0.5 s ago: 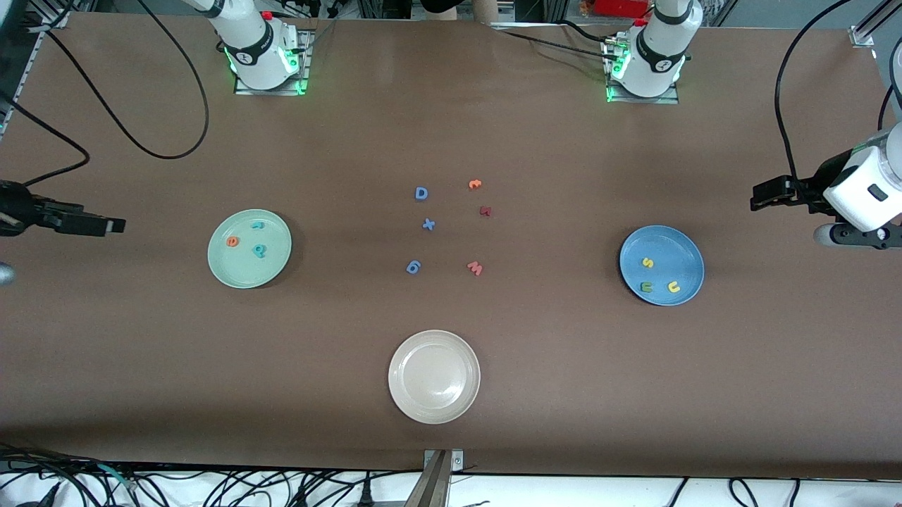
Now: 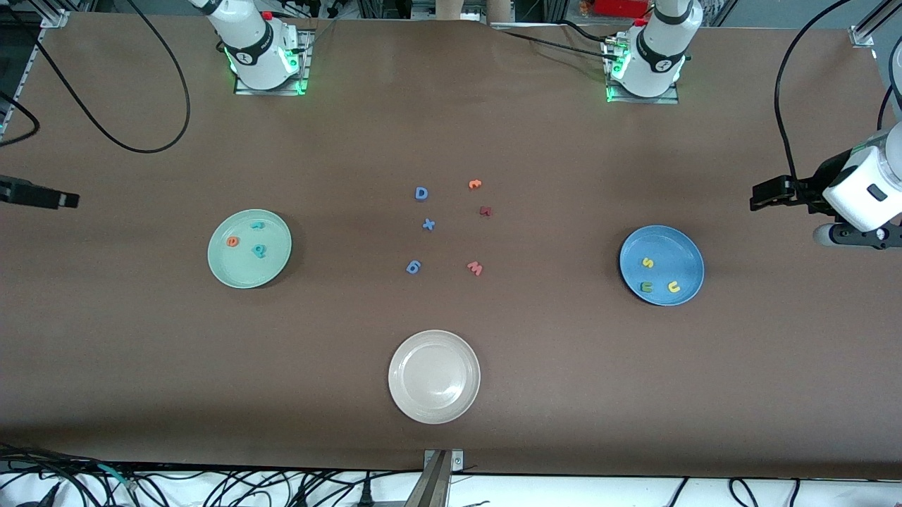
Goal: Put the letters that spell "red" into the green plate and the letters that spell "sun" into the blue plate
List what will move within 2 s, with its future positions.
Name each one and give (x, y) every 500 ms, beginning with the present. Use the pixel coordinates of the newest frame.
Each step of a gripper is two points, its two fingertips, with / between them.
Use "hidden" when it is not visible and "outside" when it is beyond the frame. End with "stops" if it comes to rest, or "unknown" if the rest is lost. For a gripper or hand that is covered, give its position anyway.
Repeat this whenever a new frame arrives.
robot's right gripper: (35, 190)/(78, 201) outside/(47, 197) outside/(37, 210) outside/(49, 213) unknown

